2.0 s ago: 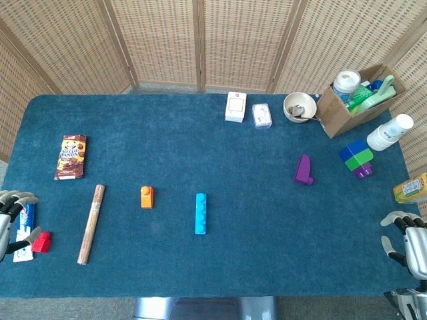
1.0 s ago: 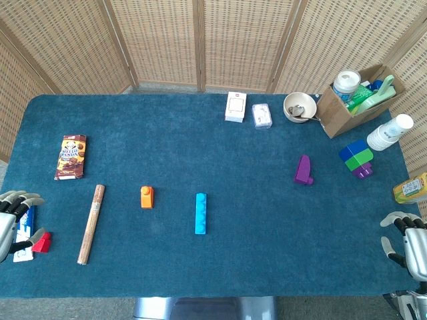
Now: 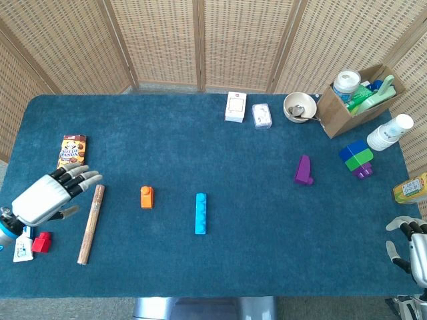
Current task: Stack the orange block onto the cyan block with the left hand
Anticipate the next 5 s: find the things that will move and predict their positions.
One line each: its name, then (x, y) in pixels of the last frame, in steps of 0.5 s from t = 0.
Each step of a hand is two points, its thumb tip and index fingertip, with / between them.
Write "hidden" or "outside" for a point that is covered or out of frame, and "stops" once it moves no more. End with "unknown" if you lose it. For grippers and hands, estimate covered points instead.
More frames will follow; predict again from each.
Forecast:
orange block: (147, 197) (147, 197) (147, 197) (147, 197) (147, 197) (147, 197) (147, 197) (149, 197) (153, 199) (165, 206) (183, 217)
left robot hand: (78, 207)/(102, 177) (97, 203)/(123, 182) (105, 201)/(130, 184) (121, 198)/(147, 183) (133, 197)/(157, 187) (140, 197)/(164, 188) (141, 197)/(163, 189) (143, 198)/(162, 190) (146, 200)/(164, 191) (158, 208)/(176, 199) (176, 216)/(194, 210)
right robot hand: (389, 241)/(386, 229) (395, 243)/(393, 231) (399, 243)/(398, 230) (406, 243)/(405, 230) (410, 244)/(410, 230) (414, 245)/(414, 231) (416, 247)/(416, 231) (419, 248)/(420, 232) (415, 247)/(415, 231) (415, 248)/(416, 232) (420, 250)/(421, 234)

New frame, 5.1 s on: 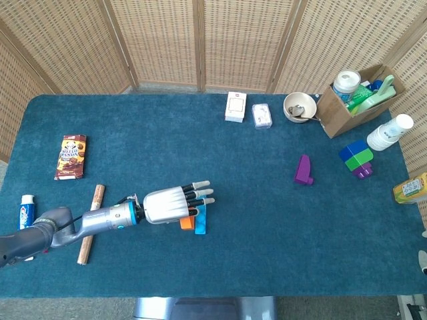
orange block: (187, 219) (195, 223) (199, 223) stops
left robot hand: (179, 218)/(198, 212) (189, 221)/(209, 219) (192, 222)/(213, 220) (193, 222)/(214, 221) (193, 222)/(215, 221) (193, 222)/(215, 221) (193, 222)/(215, 220) (193, 221)/(217, 217) (192, 219)/(222, 213) (189, 224)/(218, 202) (195, 238)/(217, 205)
right robot hand: (421, 251)/(422, 235) (426, 253)/(426, 237) outside outside outside outside outside outside outside (426, 257)/(426, 240) (423, 255)/(425, 238)

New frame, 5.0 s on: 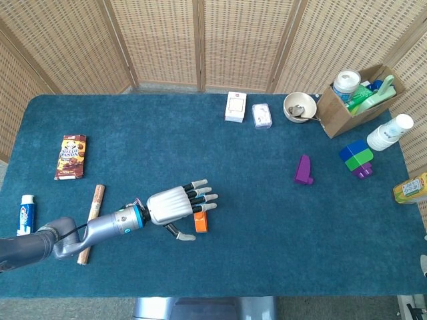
left robot hand: (195, 238)/(217, 205) (204, 241)/(225, 209) (208, 242)/(228, 211) (210, 243)/(229, 211) (211, 242)/(230, 210) (212, 242)/(230, 210) (212, 243)/(232, 211) (215, 241)/(234, 209) (211, 233)/(230, 198) (181, 220)/(194, 180) (118, 217)/(120, 175)
right robot hand: (423, 255)/(425, 238) (426, 257)/(426, 239) outside outside outside outside outside outside outside (416, 243)/(418, 226) (397, 230)/(396, 213)

